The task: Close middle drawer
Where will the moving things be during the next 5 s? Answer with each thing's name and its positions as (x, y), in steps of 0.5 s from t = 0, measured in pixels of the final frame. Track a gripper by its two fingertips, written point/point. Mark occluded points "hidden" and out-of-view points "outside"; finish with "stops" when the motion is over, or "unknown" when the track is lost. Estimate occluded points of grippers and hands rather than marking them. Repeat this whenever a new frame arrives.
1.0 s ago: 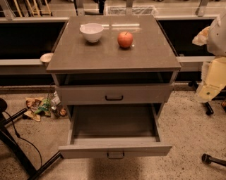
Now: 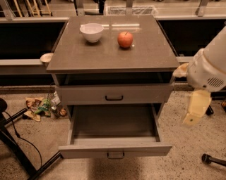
robot gripper: (174, 74)/(186, 125) (161, 95)/(175, 143) (156, 103)/(170, 149) (150, 118)/(167, 160) (146, 130)/(163, 172) (145, 138)/(161, 178) (145, 140)/(160, 179) (147, 150)/(158, 179) (149, 160)/(156, 179) (149, 164)/(152, 170) (150, 166)/(152, 169)

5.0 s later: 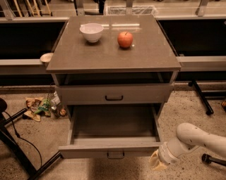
gray drawer with black handle: (115, 133) (115, 133) (115, 132) (115, 131) (115, 128) (115, 126) (115, 122) (115, 121) (115, 121) (115, 120) (115, 116)
robot gripper: (150, 166)/(152, 169) (149, 163)/(151, 166) (147, 159)/(149, 162) (146, 155)/(148, 158) (144, 150)/(147, 154) (144, 146)/(149, 157) (143, 133)/(156, 167) (142, 133)/(153, 163) (140, 135)/(144, 150) (142, 136)/(143, 139) (142, 125)/(144, 140)

